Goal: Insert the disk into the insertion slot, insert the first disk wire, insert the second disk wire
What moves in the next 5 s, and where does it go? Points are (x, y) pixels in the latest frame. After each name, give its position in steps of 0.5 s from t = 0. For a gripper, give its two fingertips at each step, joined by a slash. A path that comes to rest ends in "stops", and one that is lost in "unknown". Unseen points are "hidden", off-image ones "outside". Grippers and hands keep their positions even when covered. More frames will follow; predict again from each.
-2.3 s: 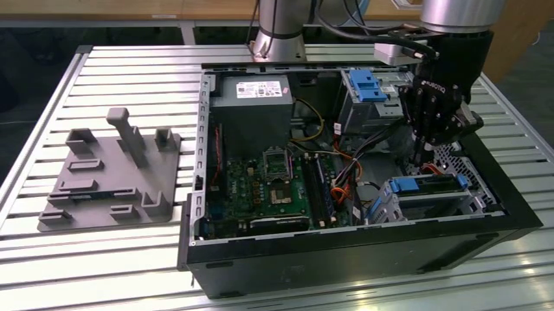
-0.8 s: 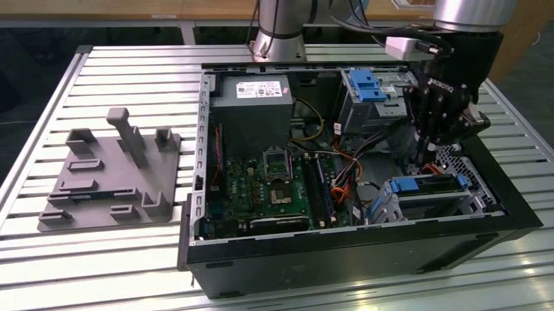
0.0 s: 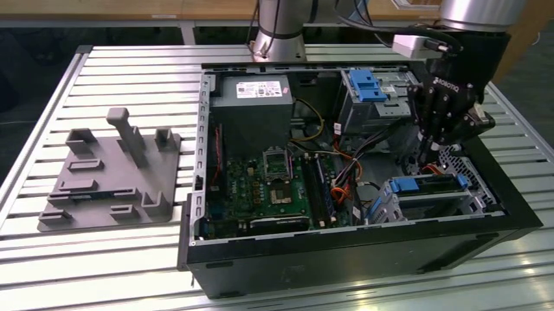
gripper: (423, 161)/(425, 162) (424, 160)/(427, 162) (424, 160)/(426, 161) (421, 156)/(423, 158) (418, 152)/(419, 154) stops

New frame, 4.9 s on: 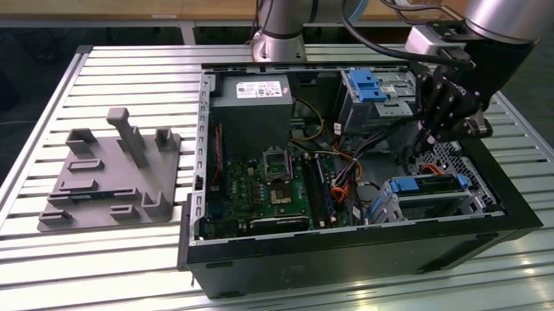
gripper: (418, 148)/(420, 150) (421, 153)/(422, 155) (424, 156)/(426, 158) (428, 154)/(429, 157) stops

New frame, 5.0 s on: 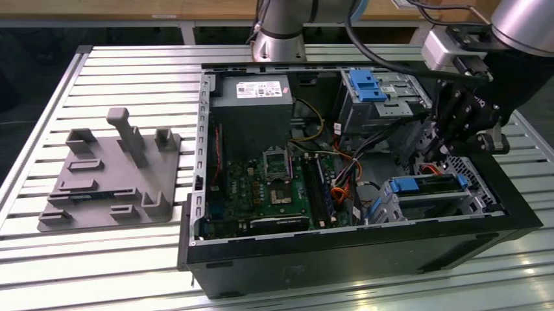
gripper: (431, 157)/(432, 159) (434, 161)/(436, 164) (436, 164)/(437, 167) (436, 164)/(437, 167) (436, 166)/(438, 169) (437, 168)/(438, 171) (437, 169)/(438, 172) stops

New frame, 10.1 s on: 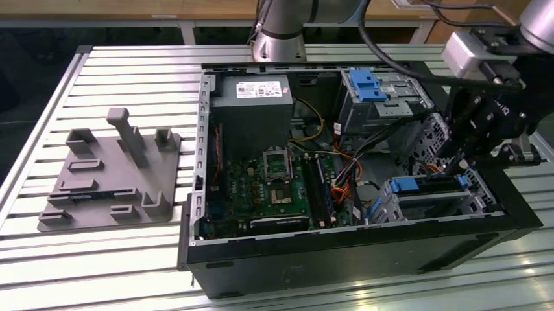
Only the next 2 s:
gripper: (442, 159)/(450, 173) (451, 147)/(459, 162) (460, 134)/(469, 149) stops

